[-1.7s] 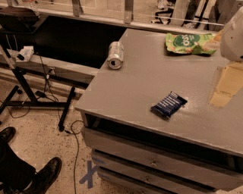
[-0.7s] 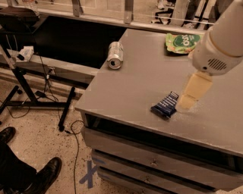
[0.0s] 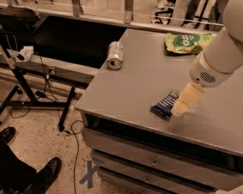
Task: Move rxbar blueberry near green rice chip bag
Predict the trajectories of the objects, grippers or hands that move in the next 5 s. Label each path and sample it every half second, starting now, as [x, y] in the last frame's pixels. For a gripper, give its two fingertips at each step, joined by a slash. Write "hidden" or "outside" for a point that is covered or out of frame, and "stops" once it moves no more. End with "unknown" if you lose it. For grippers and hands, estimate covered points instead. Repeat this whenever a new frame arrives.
blue RXBAR snack bar: [169, 105] [169, 105] [169, 105] [169, 105] [169, 105] [169, 104] [172, 99] [178, 94] [184, 95] stops
robot gripper: [176, 114]/[191, 71] [174, 118]/[189, 78] [172, 122]/[186, 85] [167, 122]/[176, 92] [163, 119]/[170, 97] [164, 117]/[170, 100] [168, 110]/[173, 97] [178, 96]/[181, 85] [196, 70]/[196, 64] [193, 72]/[194, 66] [190, 76]/[190, 71]

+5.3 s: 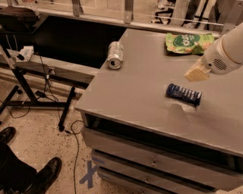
blue RXBAR snack bar: [184, 95] [184, 95] [184, 95] [184, 95] [184, 95] [180, 95] [171, 99] stops
robot gripper: [188, 79]/[188, 74] [183, 90]/[196, 66] [181, 100]/[200, 71] [181, 106]/[194, 83] [180, 105]/[186, 89] [182, 96]/[183, 89] [181, 87]/[181, 82] [180, 84]/[180, 79] [177, 86]/[178, 82] [172, 94]/[177, 84] [162, 106]/[179, 82]

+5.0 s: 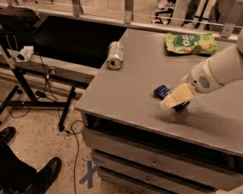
blue RXBAR snack bar: [171, 99] [171, 99] [171, 99] [171, 99] [171, 99] [170, 92] [167, 73] [171, 70] [180, 65] [192, 60] [192, 58]
robot gripper: [162, 106]/[179, 82] [161, 109]/[177, 85] [161, 111]/[175, 88] [163, 107]/[170, 91] [165, 103]/[169, 93] [164, 97]/[169, 86] [162, 78]/[166, 66] [166, 75]/[170, 64] [175, 70]/[179, 59] [186, 64]/[191, 53] [186, 62]/[190, 52]

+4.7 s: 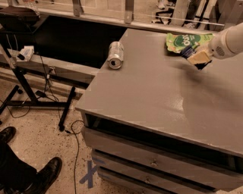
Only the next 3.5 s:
blue RXBAR snack bar: [196, 58] [190, 59] [183, 59] stops
robot gripper: [190, 62]/[194, 52] [184, 63]/[189, 53] [178, 63]/[183, 54] [176, 64]/[184, 52] [173, 67]/[187, 49] [180, 66]/[197, 47] [187, 64]/[208, 46] [192, 63]/[215, 44]

